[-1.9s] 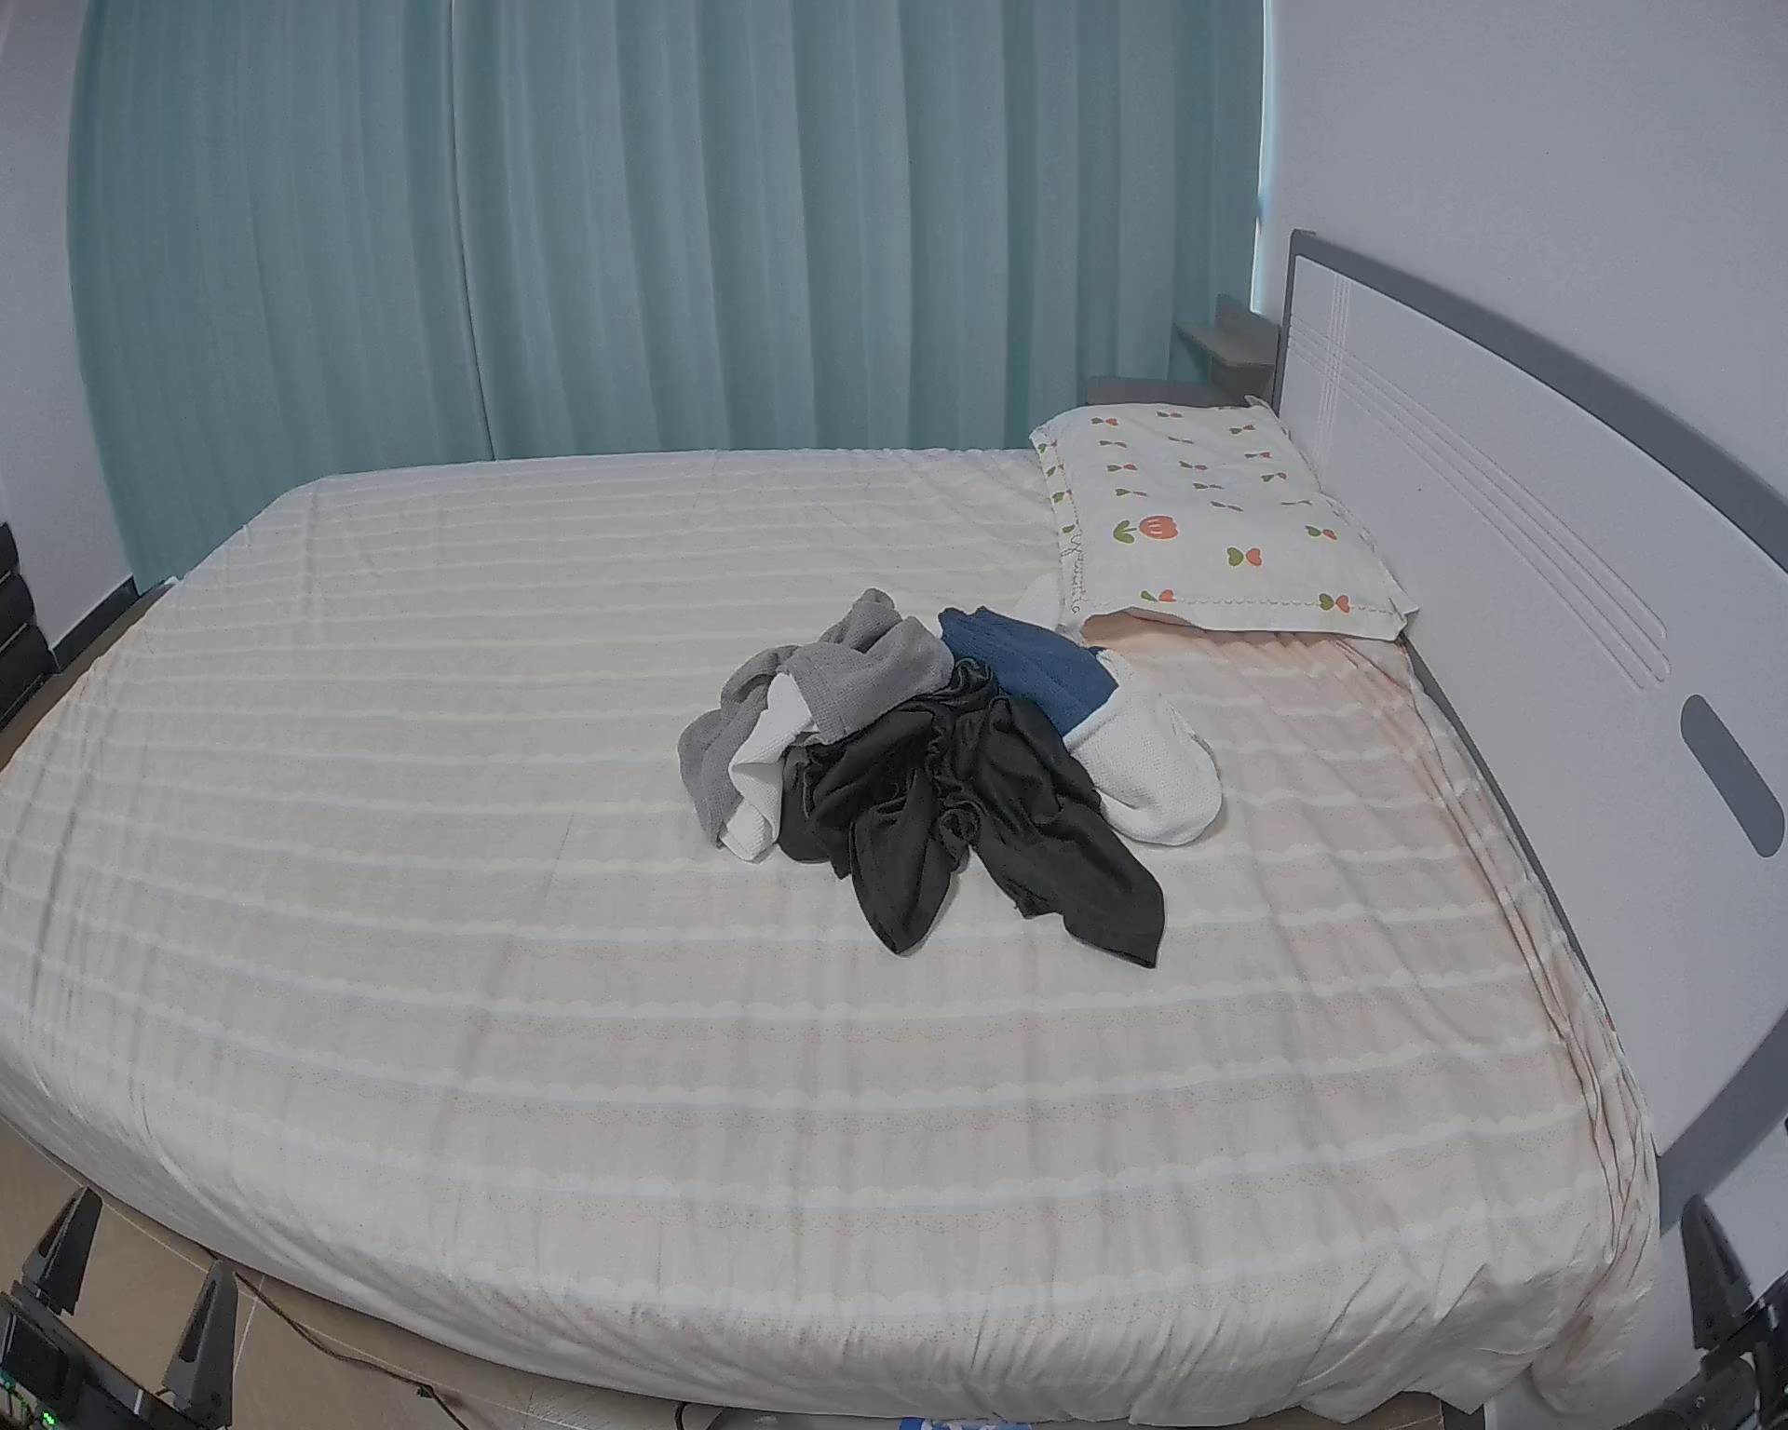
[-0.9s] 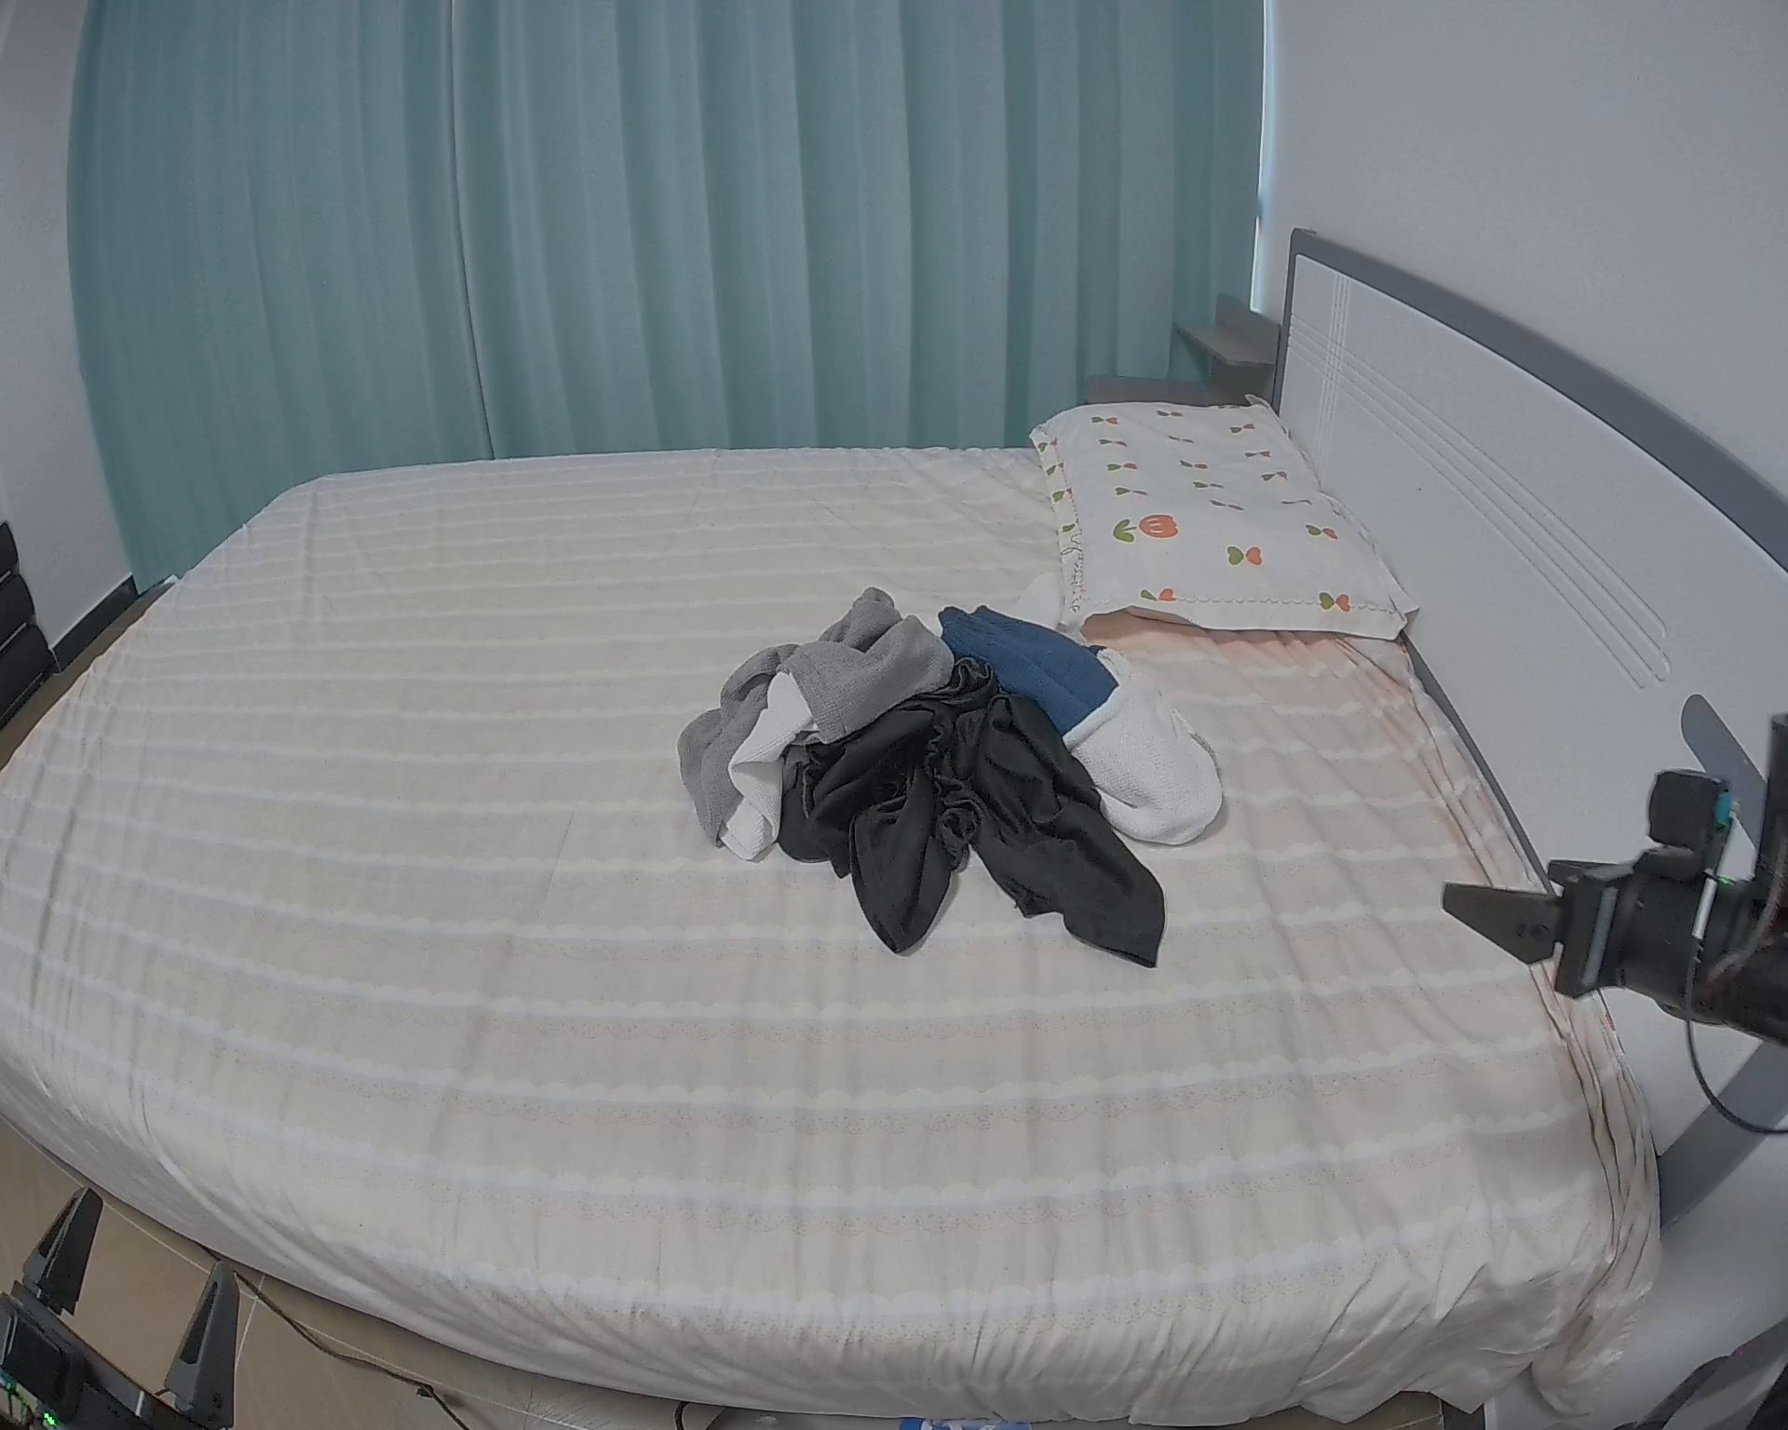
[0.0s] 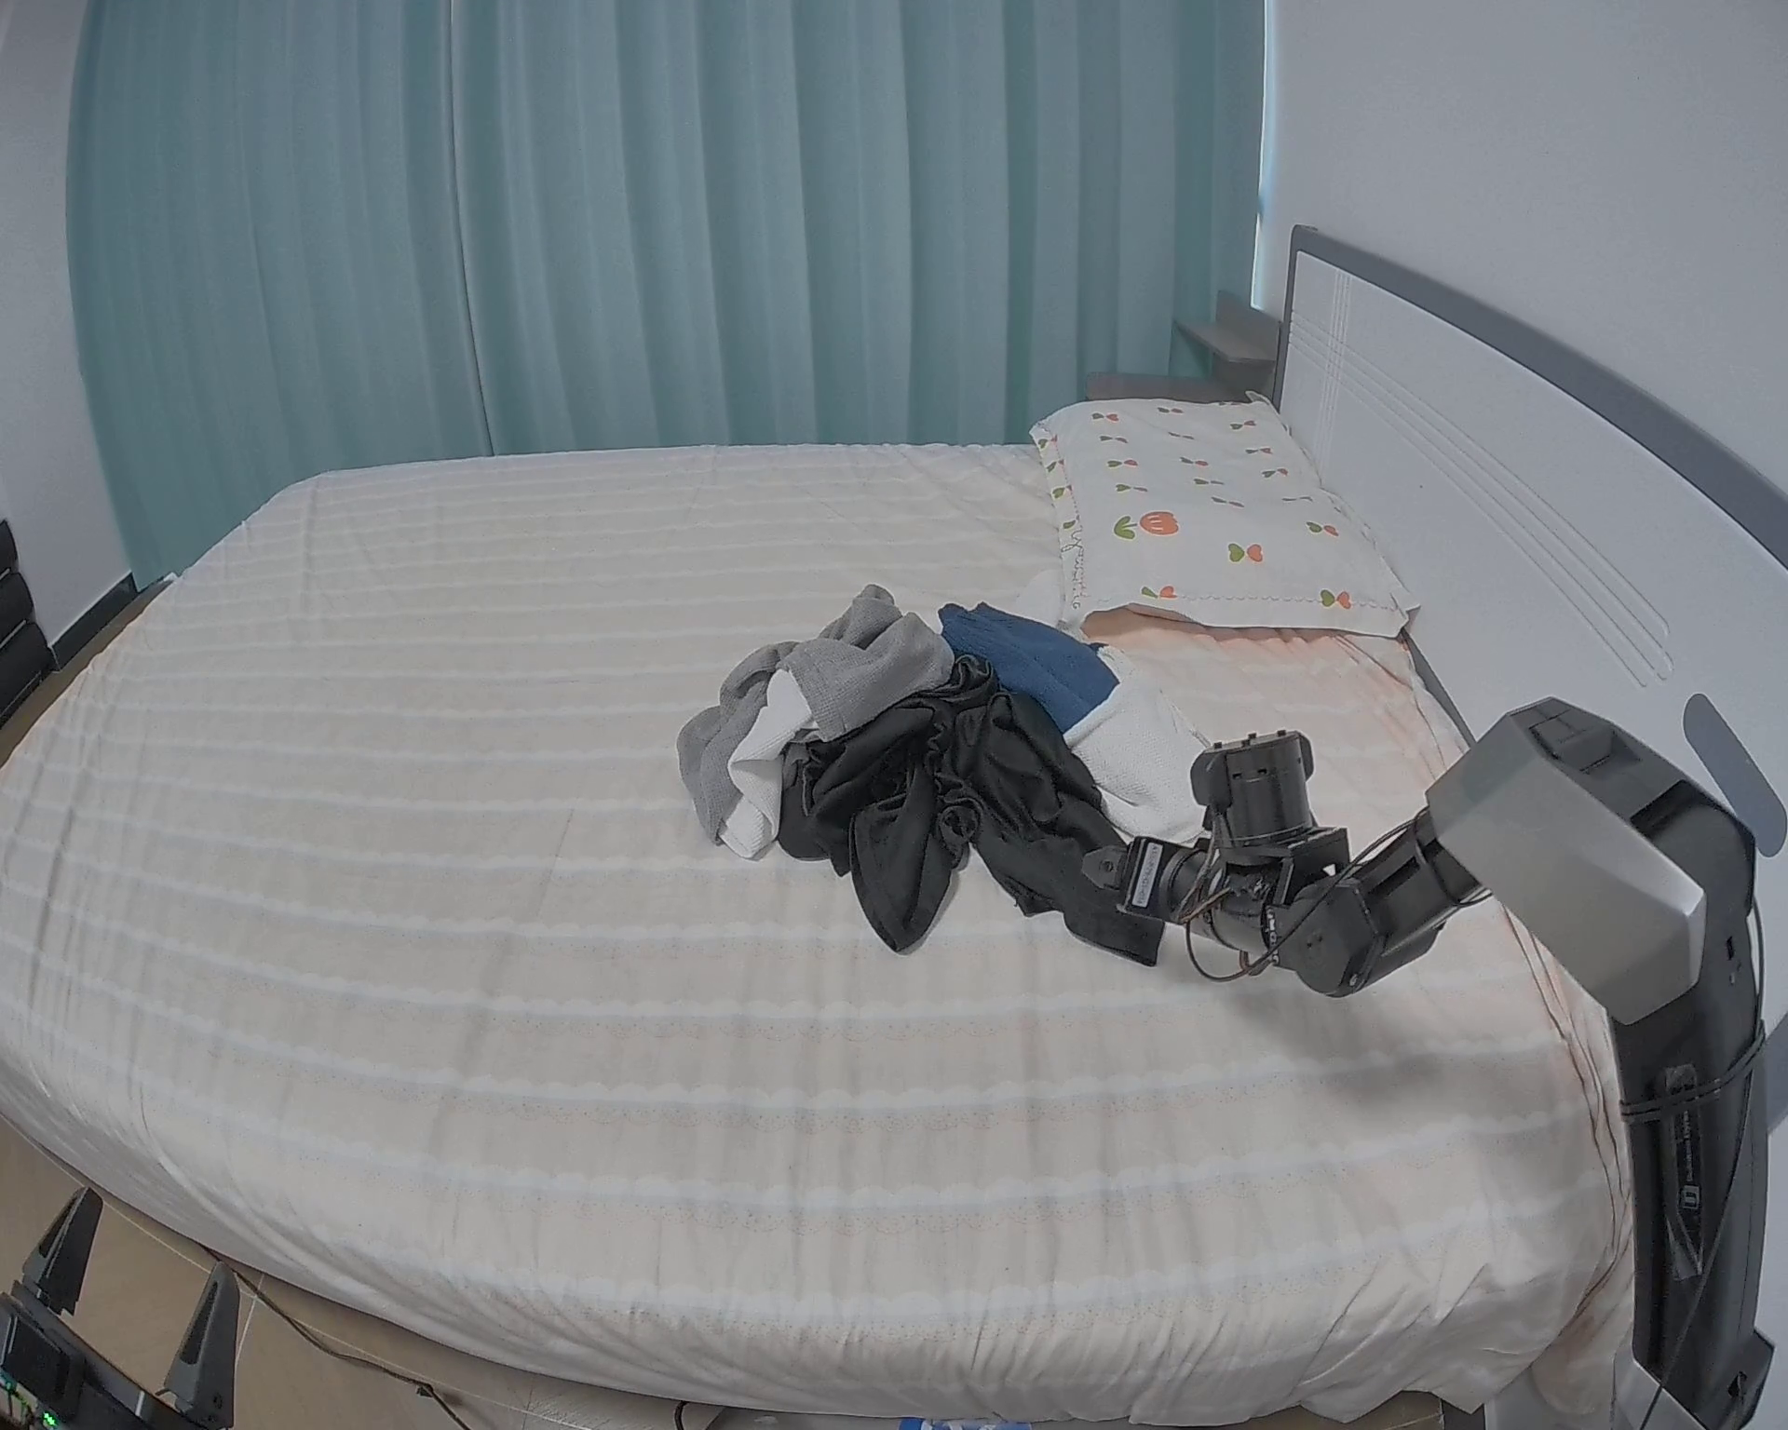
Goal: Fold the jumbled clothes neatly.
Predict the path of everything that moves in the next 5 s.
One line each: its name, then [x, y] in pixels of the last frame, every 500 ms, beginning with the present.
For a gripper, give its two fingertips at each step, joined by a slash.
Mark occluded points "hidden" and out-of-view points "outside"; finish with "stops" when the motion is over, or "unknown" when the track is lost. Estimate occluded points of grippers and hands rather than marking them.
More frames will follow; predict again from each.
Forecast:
black T-shirt: [983, 810] [983, 810] [983, 807] [992, 811] [1012, 846] [1036, 897] [1056, 938] [1056, 934] [1051, 931] [1046, 919] [1065, 901]
robot's left gripper: [95, 1192]/[222, 1267] [95, 1193]/[222, 1267] [94, 1192]/[221, 1267] [94, 1192]/[221, 1267] [94, 1192]/[221, 1267] [95, 1192]/[222, 1267] [114, 1193]/[256, 1300] [70, 1155]/[200, 1262] [128, 1007]/[241, 1103] [483, 972]/[620, 1030] [792, 990]/[952, 1018]
robot's right gripper: [1101, 850]/[1207, 879] [1075, 890]/[1178, 916] [1104, 892]/[1125, 898] [1127, 882]/[1133, 884] [1187, 956]/[1195, 958] [1272, 1019]/[1279, 1021] [1267, 1039]/[1273, 1041] [1272, 1027]/[1278, 1029] [1276, 1017]/[1282, 1018] [1260, 908]/[1266, 909] [1221, 716]/[1228, 718]

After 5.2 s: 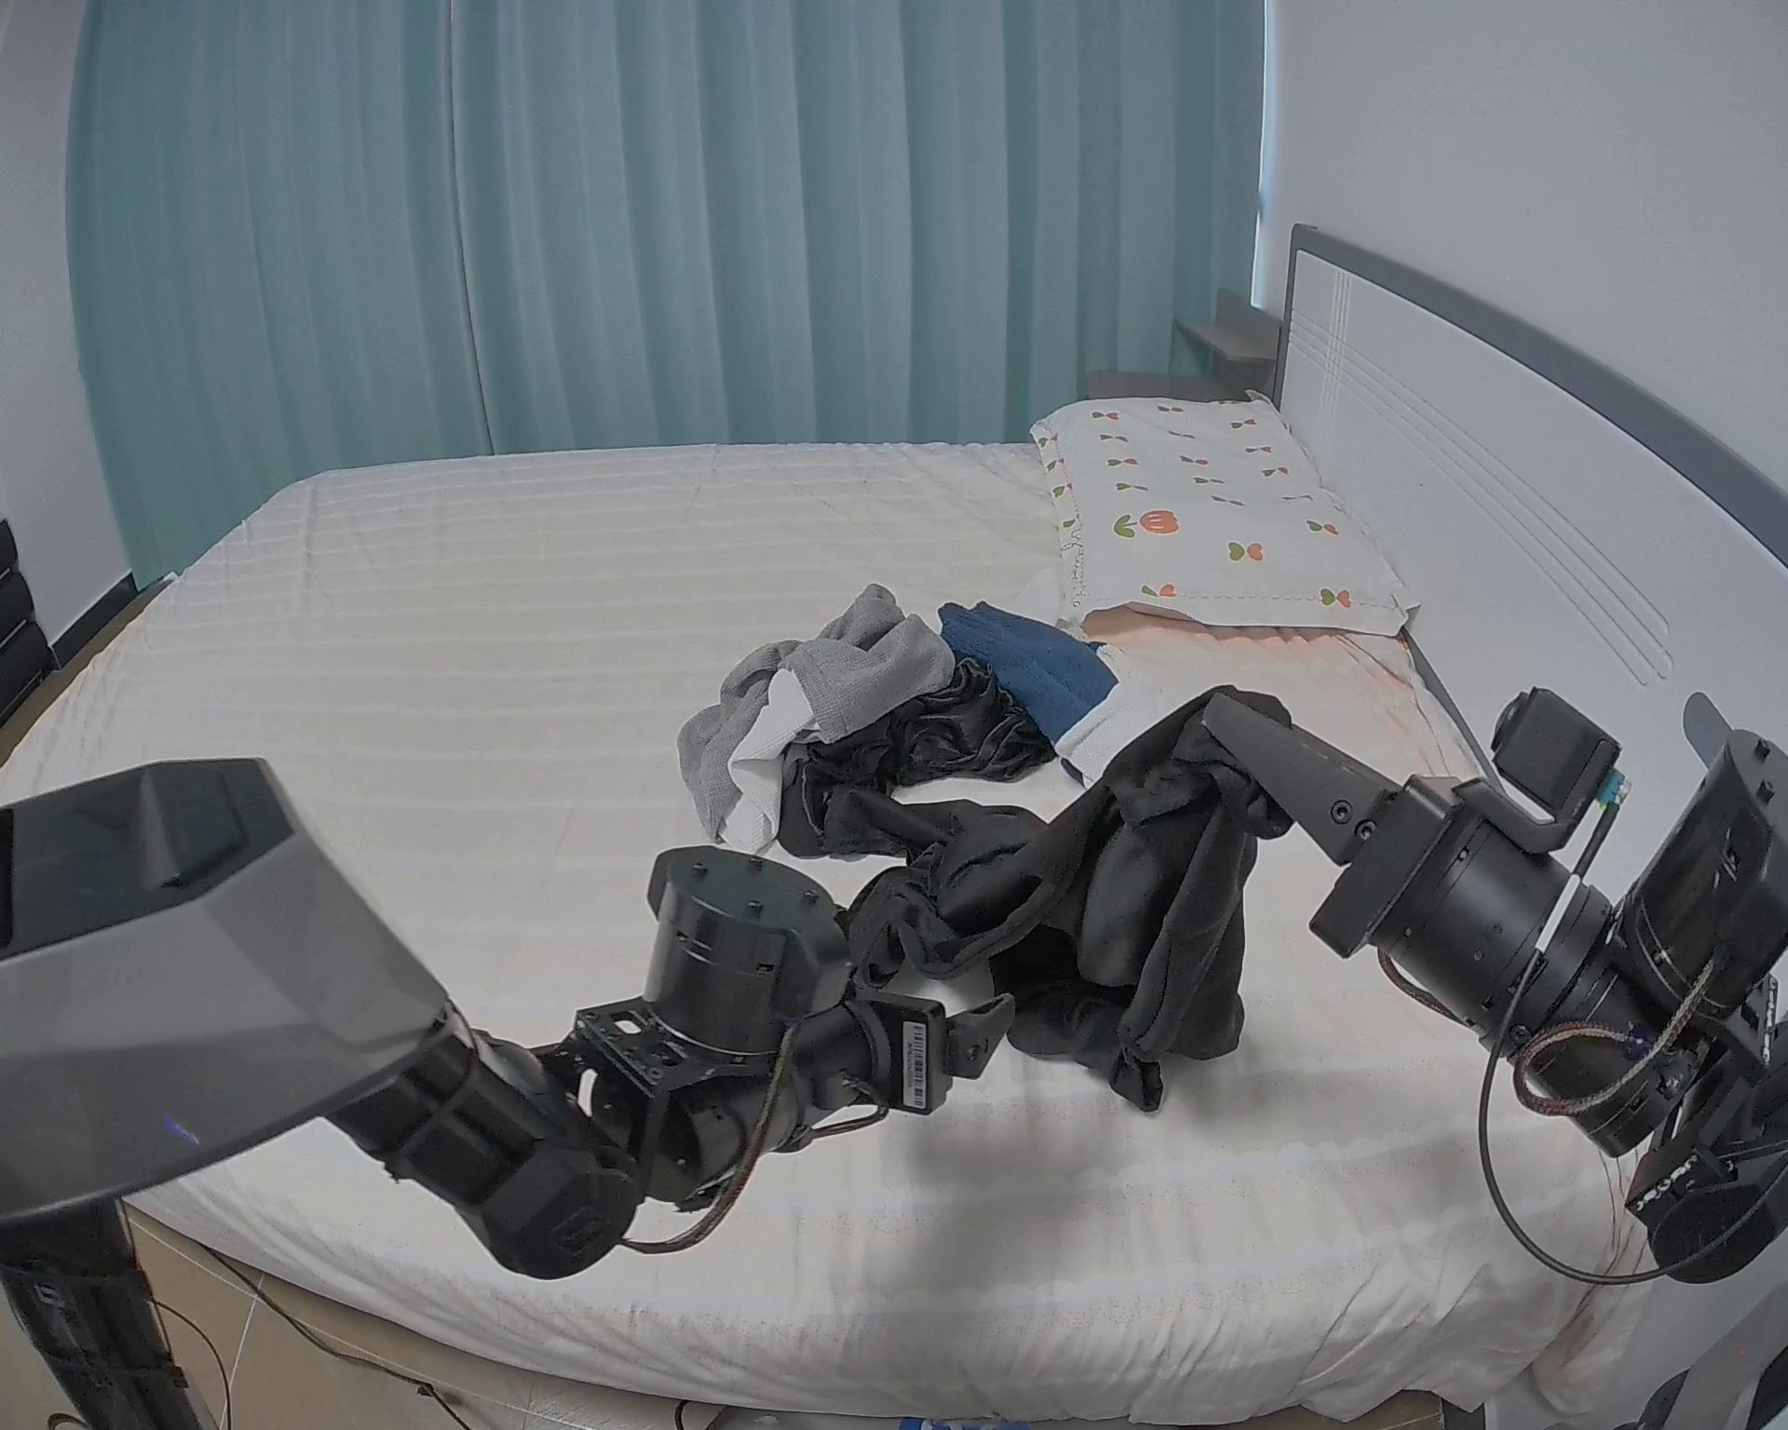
black T-shirt: [1078, 897] [1109, 880] [1143, 880] [1134, 916] [1091, 994] [1009, 1040] [974, 1046] [963, 1041] [964, 1043] [971, 1054] [988, 1067]
robot's left gripper: [841, 977]/[998, 998] [883, 962]/[1027, 959] [868, 1004]/[996, 984] [892, 1008]/[909, 1003] [828, 971]/[836, 967] [762, 1005]/[769, 999] [745, 1055]/[751, 1049] [737, 1090]/[742, 1084] [719, 1058]/[724, 1050] [691, 1039]/[696, 1031] [669, 1026]/[672, 1018]
robot's right gripper: [1233, 688]/[1239, 689] [1292, 605]/[1296, 608] [1343, 510]/[1346, 514] [1340, 575]/[1343, 580] [1331, 753]/[1335, 758] [1285, 934]/[1289, 938] [1267, 998]/[1271, 1002] [1245, 1032]/[1250, 1036] [1247, 1018]/[1251, 1022] [1251, 978]/[1256, 983] [1266, 916]/[1271, 921]

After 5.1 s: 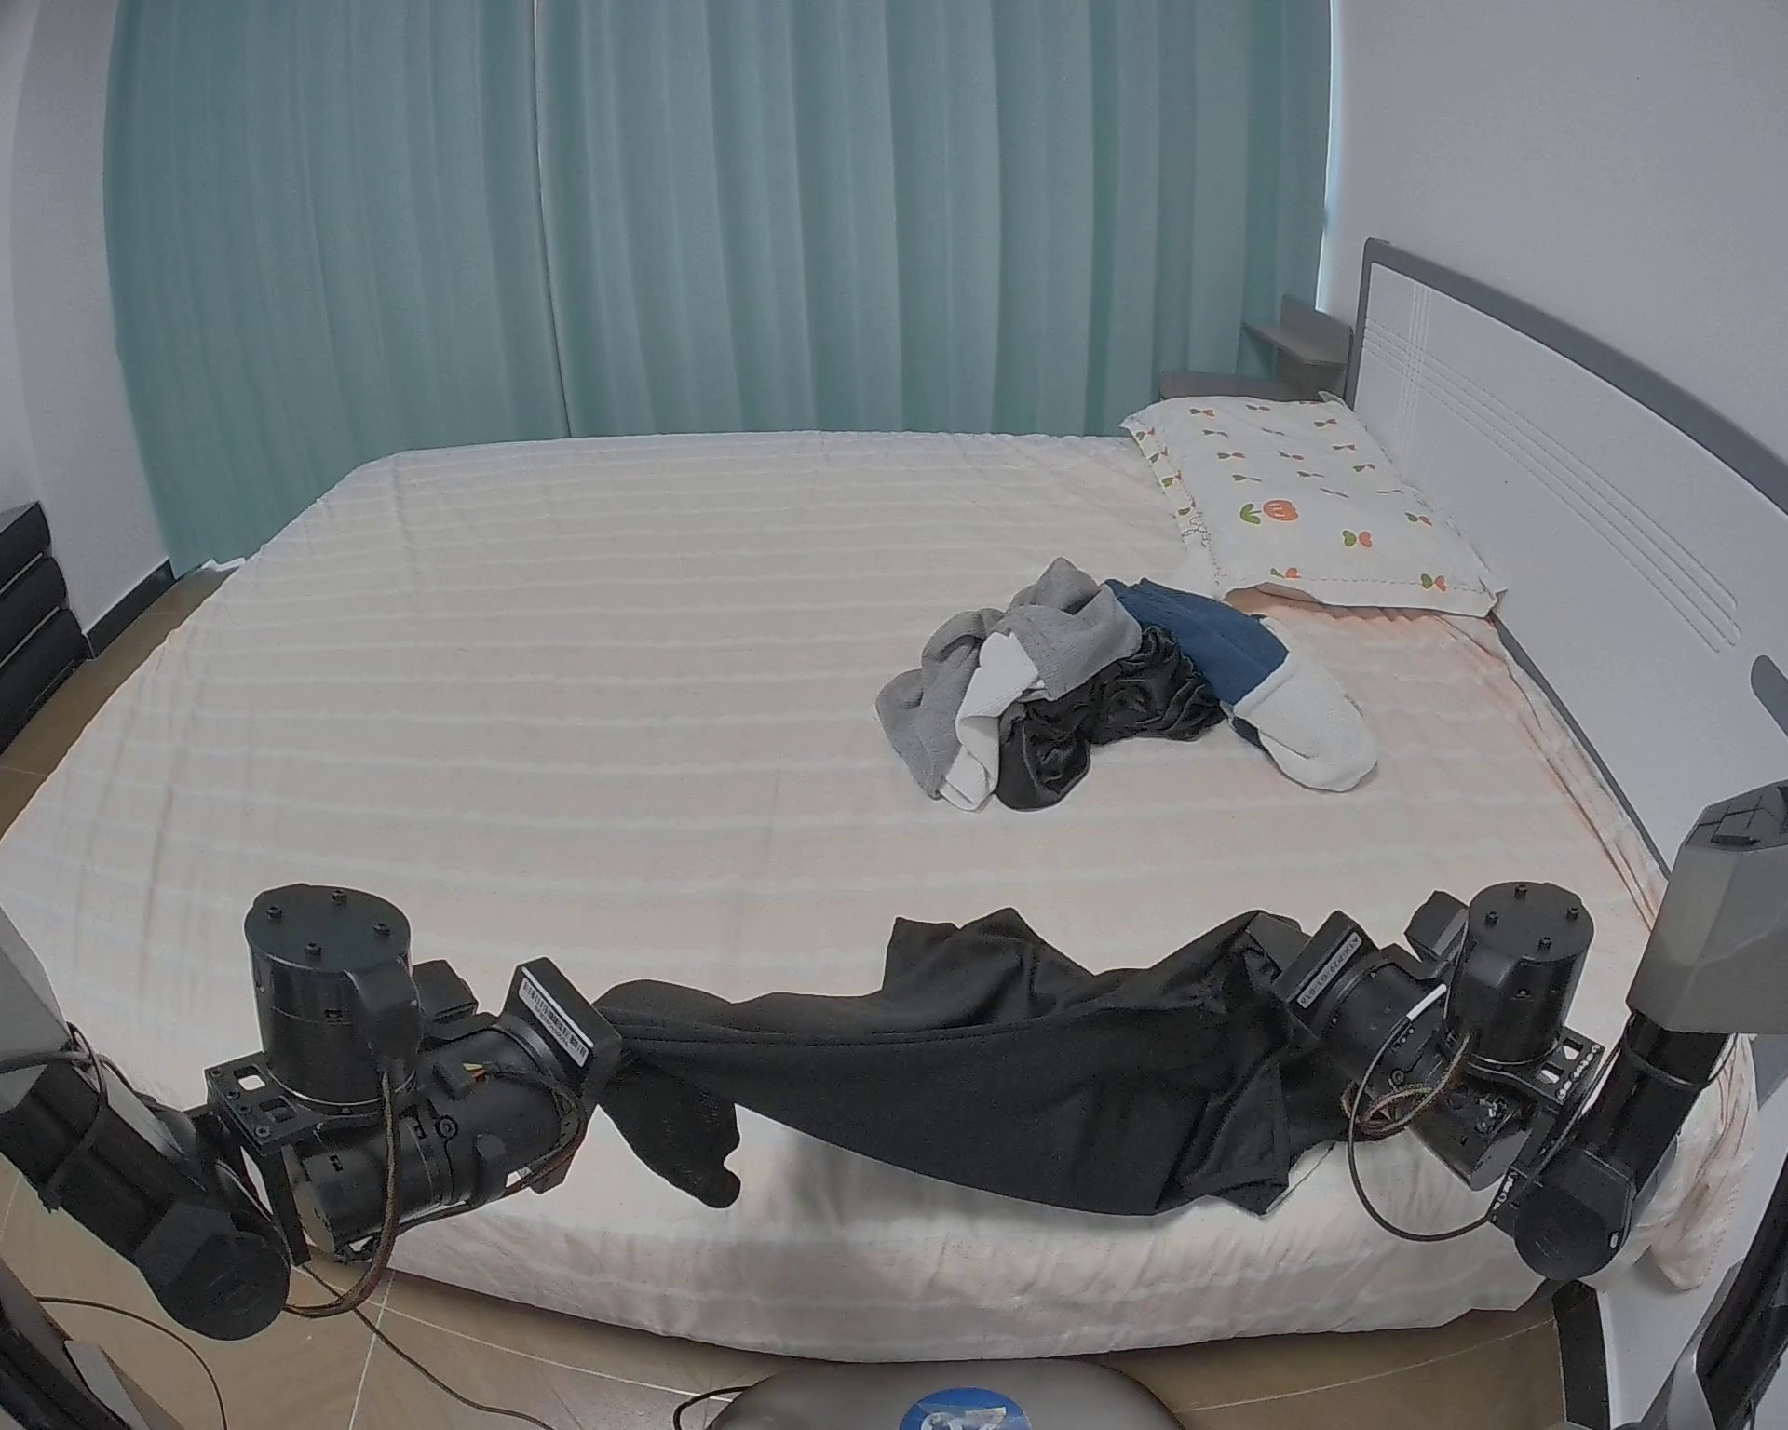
black T-shirt: [992, 1070] [1004, 1081] [1015, 1106] [1019, 1109] [1021, 1105] [1022, 1100] [1006, 1081] [1018, 944] [1064, 783] [1071, 765] [1042, 878]
robot's left gripper: [667, 1025]/[671, 1017] [649, 1015]/[653, 1007] [627, 1049]/[630, 1041] [623, 1056]/[626, 1048] [608, 1054]/[612, 1046] [626, 1057]/[630, 1049] [639, 1049]/[643, 1041] [584, 919]/[588, 911] [520, 651]/[523, 638] [622, 643]/[626, 632] [712, 694]/[716, 685]
robot's right gripper: [1264, 912]/[1269, 917] [1193, 869]/[1198, 873] [1247, 930]/[1251, 935] [1246, 925]/[1250, 930] [1249, 912]/[1254, 917] [1251, 882]/[1256, 887] [1279, 858]/[1284, 861] [1476, 630]/[1478, 636] [1677, 198]/[1678, 209] [1495, 242]/[1499, 250] [1364, 389]/[1369, 395]

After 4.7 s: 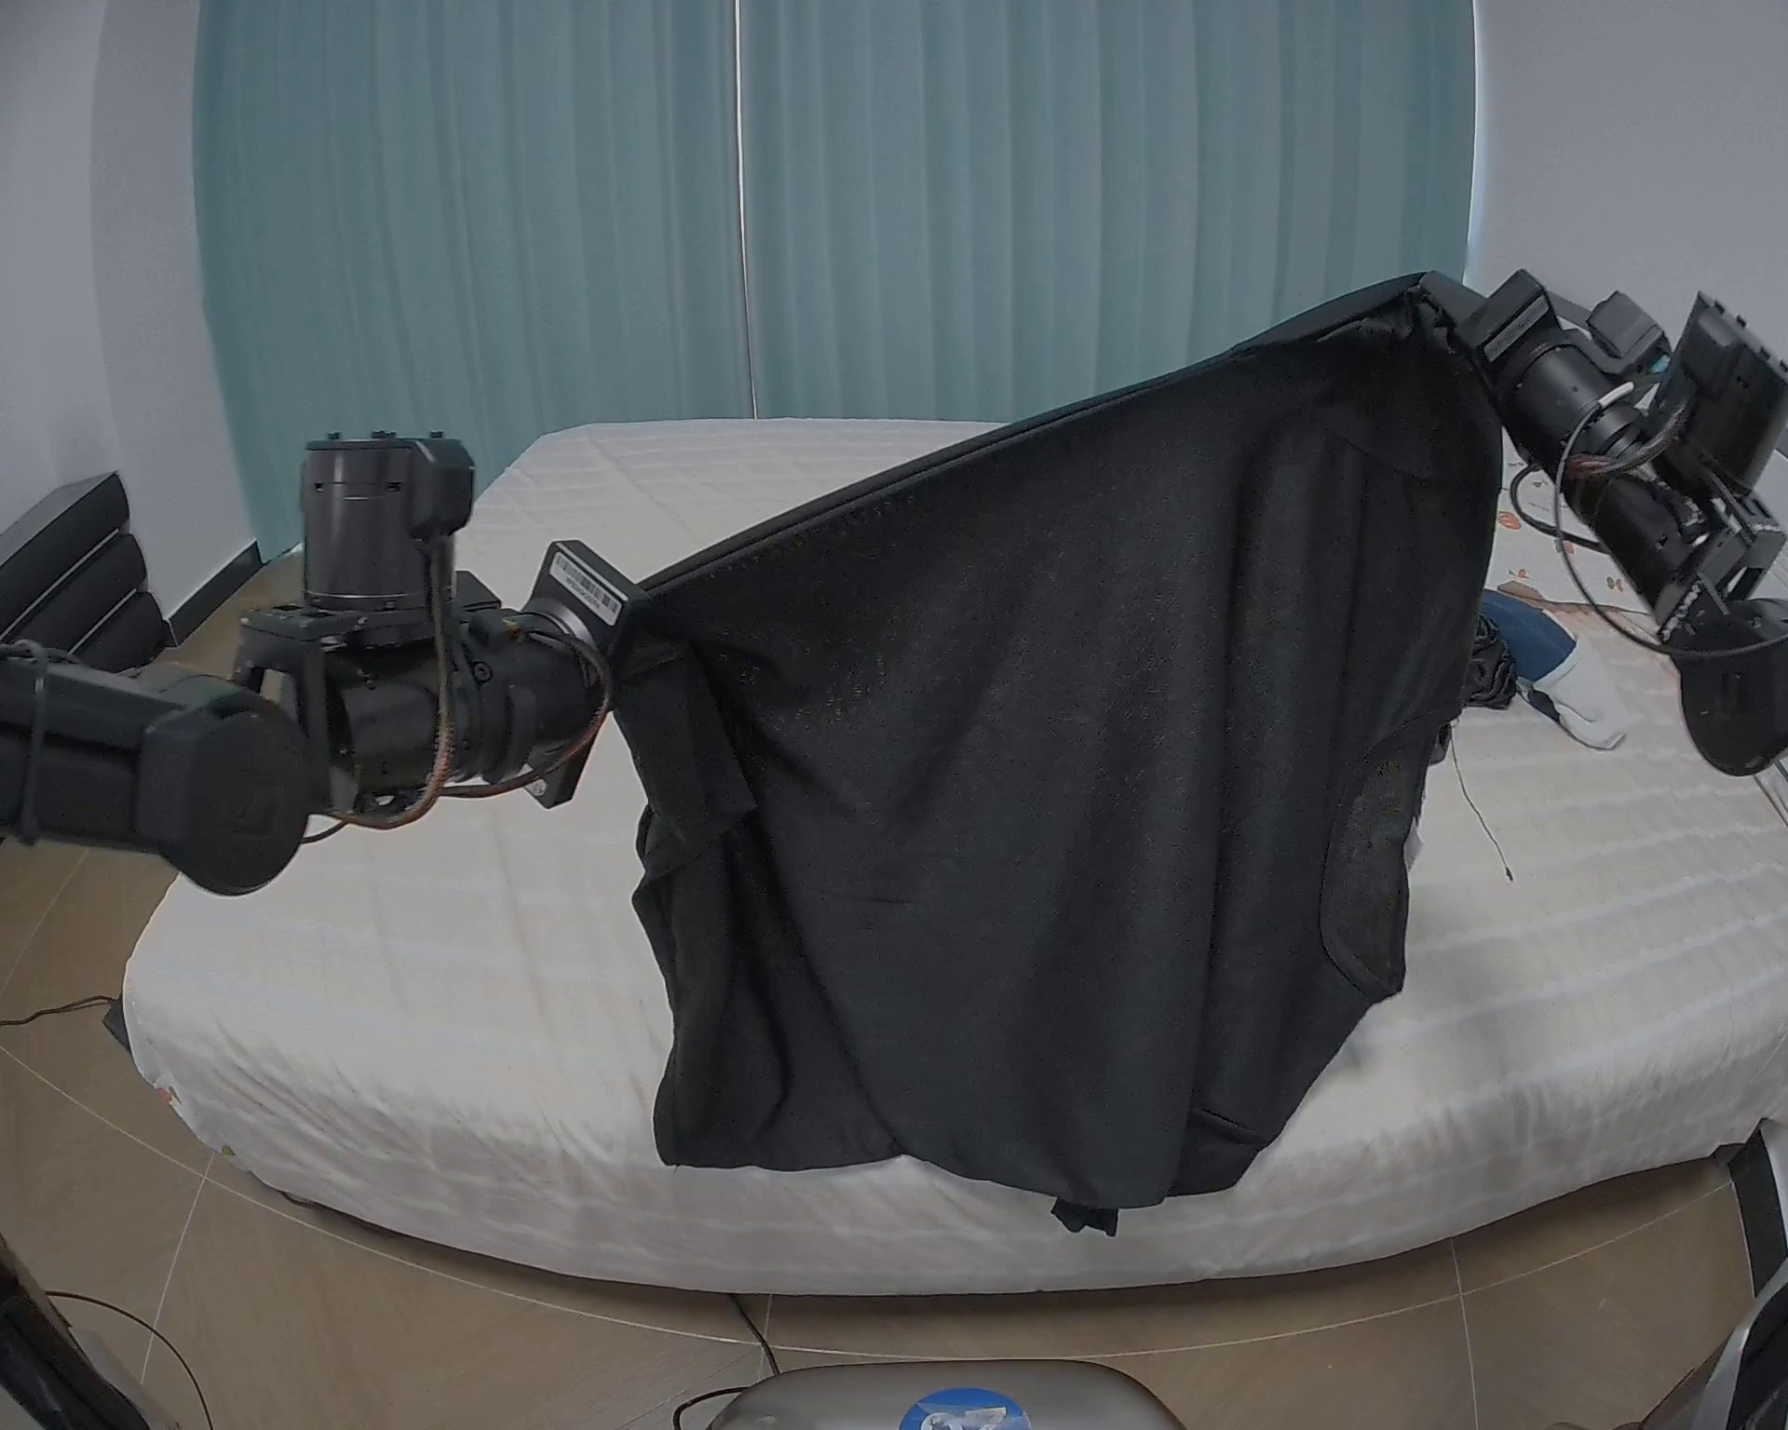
black T-shirt: [1062, 788] [1028, 938] [1014, 1034] [1000, 1075] [997, 1088] [988, 1085] [988, 1090] [989, 1092] [989, 1092] [986, 1077] [988, 1048]
robot's left gripper: [668, 652]/[672, 642] [733, 740]/[736, 732] [744, 811]/[748, 803] [700, 906]/[755, 798] [670, 976]/[742, 877] [644, 894]/[703, 782] [627, 904]/[697, 802] [608, 969]/[675, 862] [617, 1059]/[678, 939] [627, 1117]/[698, 1013] [620, 1173]/[718, 1097]
robot's right gripper: [1442, 279]/[1446, 286] [1318, 486]/[1322, 492] [1238, 685]/[1246, 691] [1198, 799]/[1281, 851] [1244, 818]/[1323, 872] [1252, 841]/[1333, 896] [1261, 913]/[1339, 971] [1279, 951]/[1356, 1011] [1300, 1020]/[1382, 1079] [1297, 1093]/[1379, 1138] [1293, 1100]/[1375, 1142]

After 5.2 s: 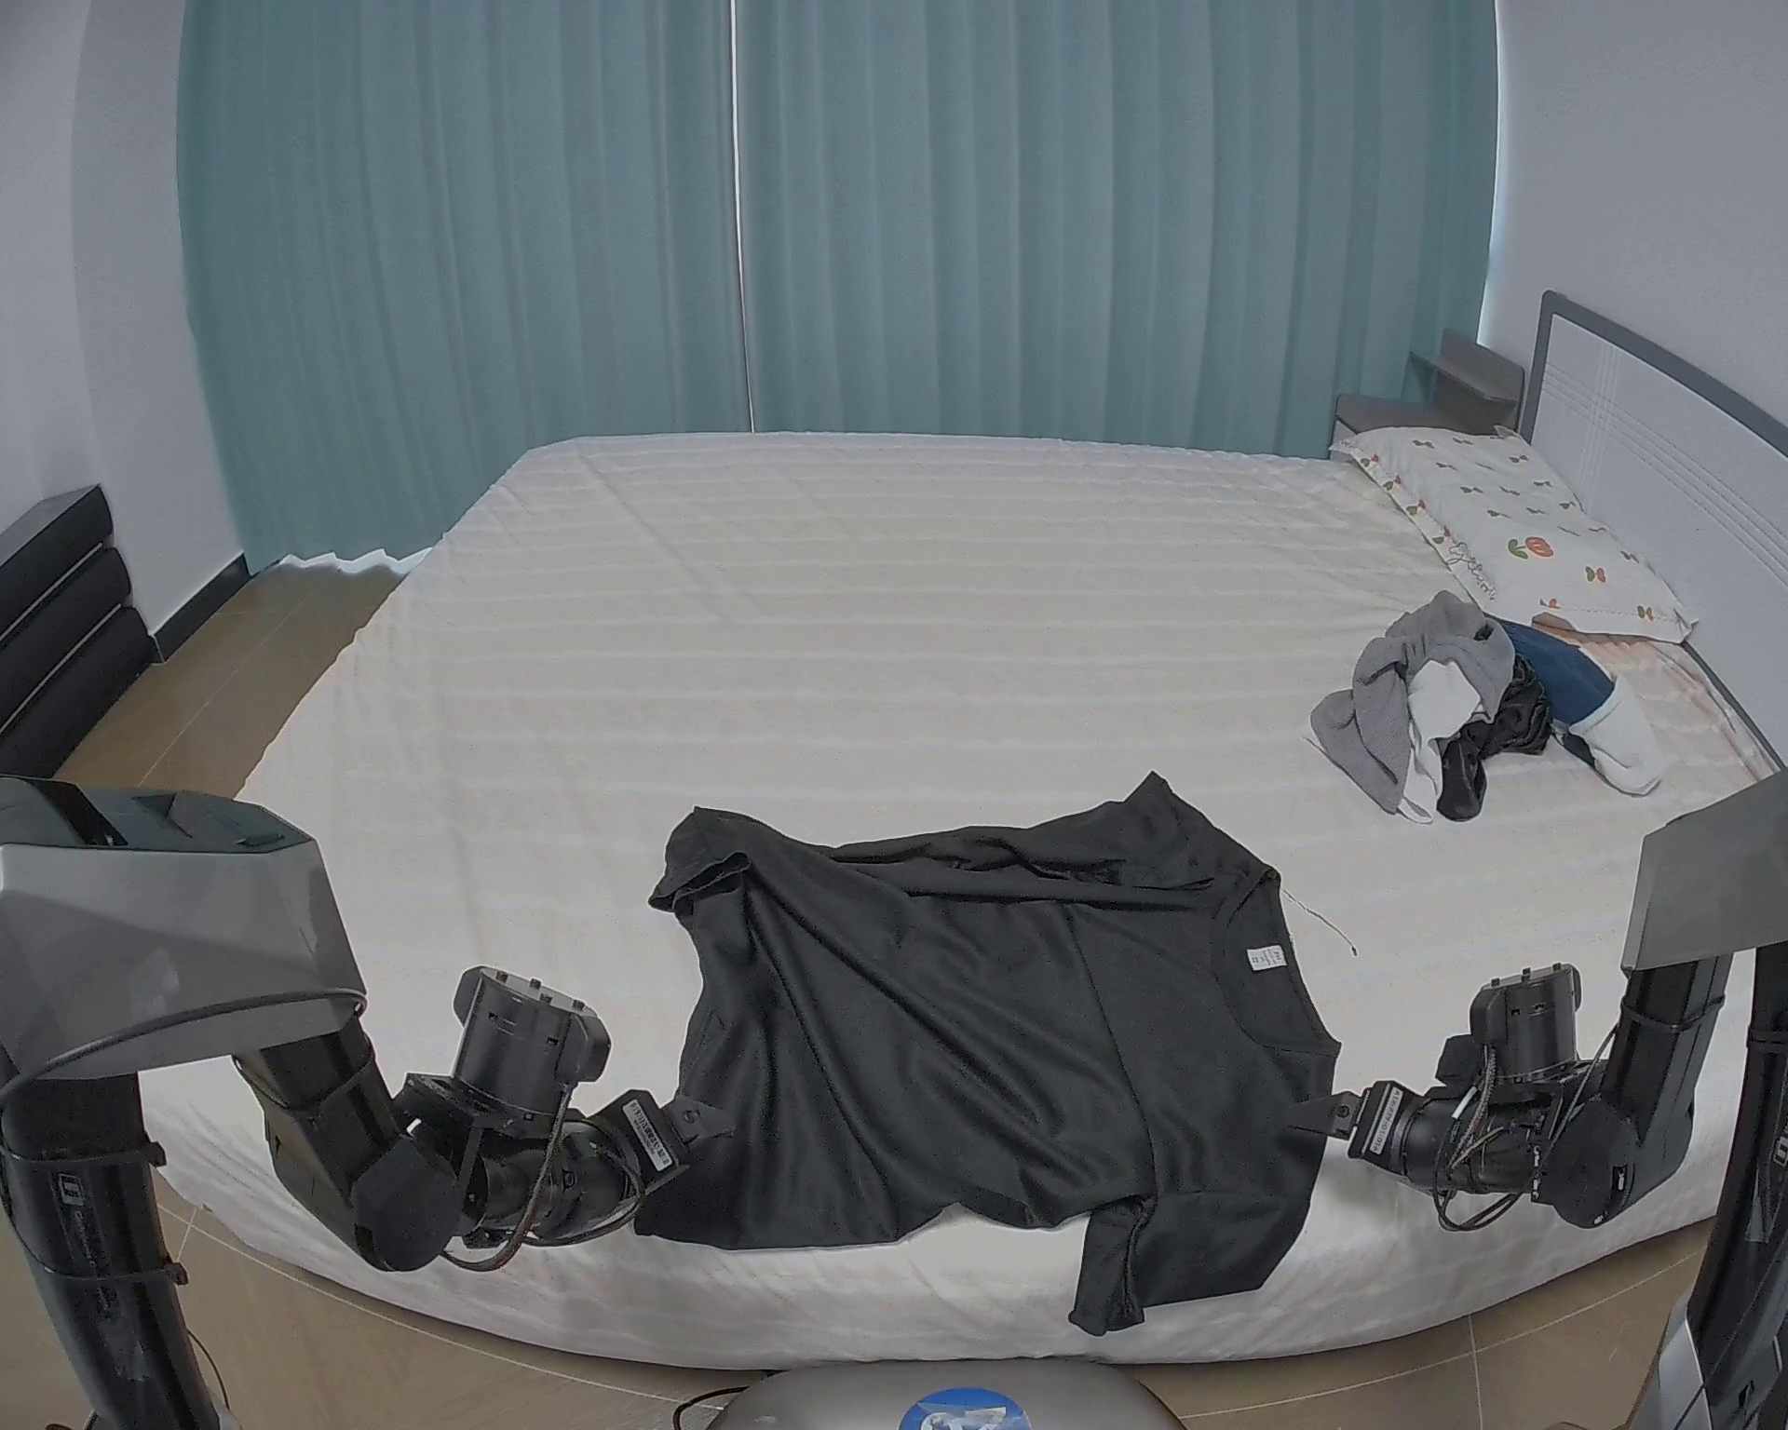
robot's left gripper: [618, 1189]/[722, 1121] [621, 1201]/[735, 1151] [678, 1190]/[690, 1186] [607, 1143]/[613, 1140] [523, 1089]/[529, 1086] [503, 1103]/[509, 1101] [499, 1140]/[506, 1138] [528, 1176]/[534, 1174] [544, 1189]/[575, 1179] [519, 1140]/[622, 1075] [539, 1097]/[626, 1009]
robot's right gripper: [1292, 1104]/[1374, 1146] [1286, 1104]/[1369, 1145] [1278, 1109]/[1362, 1149] [1257, 1122]/[1343, 1155] [1235, 1115]/[1322, 1146] [1324, 1135]/[1329, 1136] [1402, 1113]/[1406, 1114] [1431, 1094]/[1435, 1095] [1411, 1098]/[1450, 1106] [1374, 1004]/[1447, 1047] [1361, 1013]/[1434, 1057]

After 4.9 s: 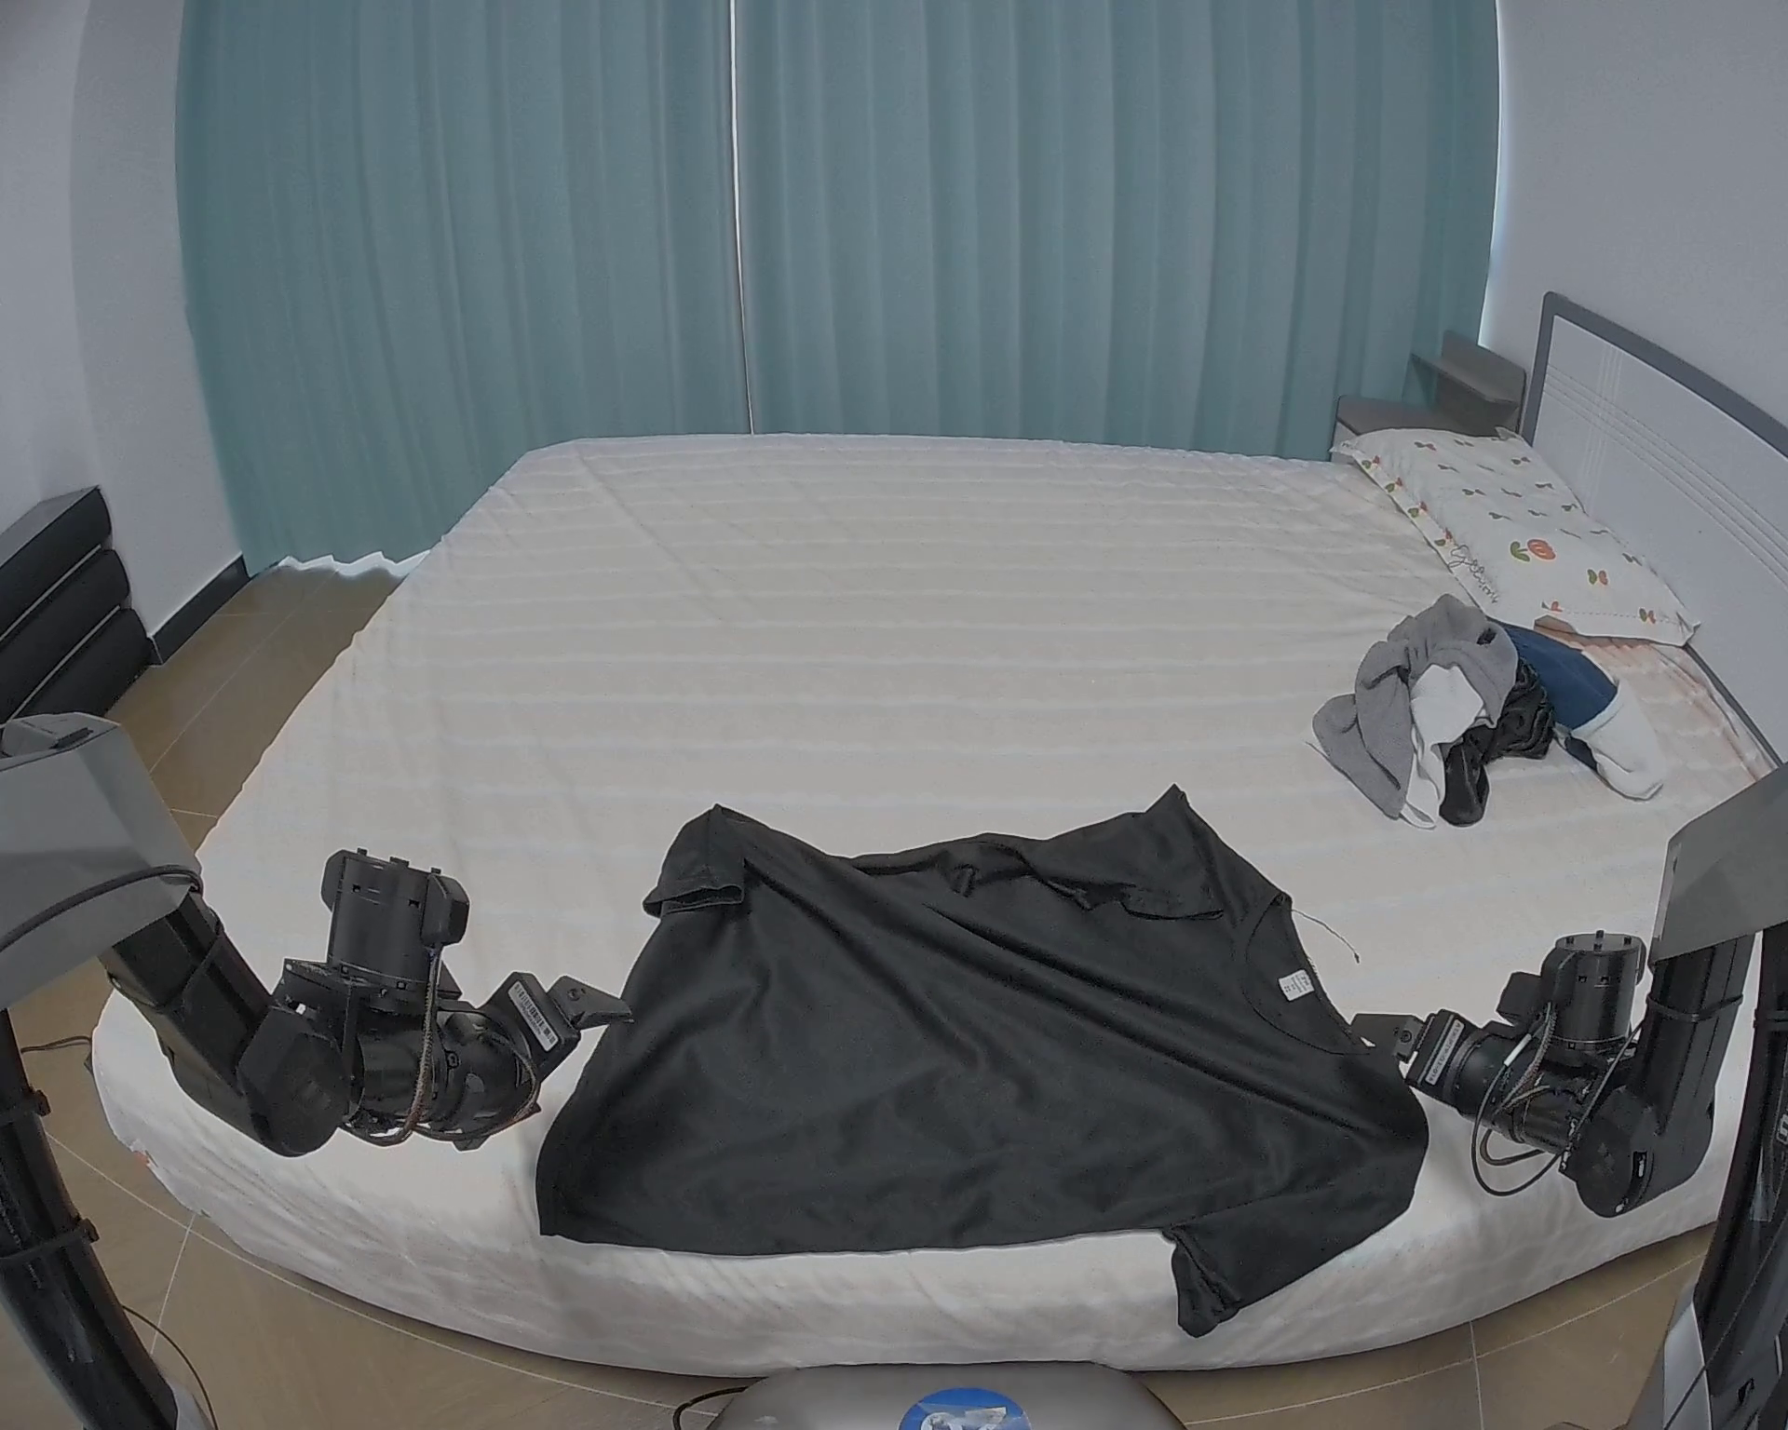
black T-shirt: [1006, 1056] [1009, 1103] [1008, 1114] [1006, 1134] [1006, 1134] [1005, 1133] [997, 1129] [983, 1123] stops
robot's left gripper: [536, 1100]/[624, 1012] [548, 1089]/[631, 999] [556, 1075]/[632, 978] [587, 1010]/[659, 908] [663, 964]/[739, 874] [655, 962]/[719, 895] [632, 882]/[636, 877] [591, 871]/[595, 866] [553, 889]/[597, 796] [562, 893]/[614, 807] [563, 829]/[566, 824]
robot's right gripper: [1362, 1010]/[1435, 1054] [1357, 1021]/[1430, 1064] [1354, 1024]/[1428, 1066] [1349, 1031]/[1423, 1072] [1350, 1031]/[1424, 1073] [1339, 1042]/[1414, 1082] stops

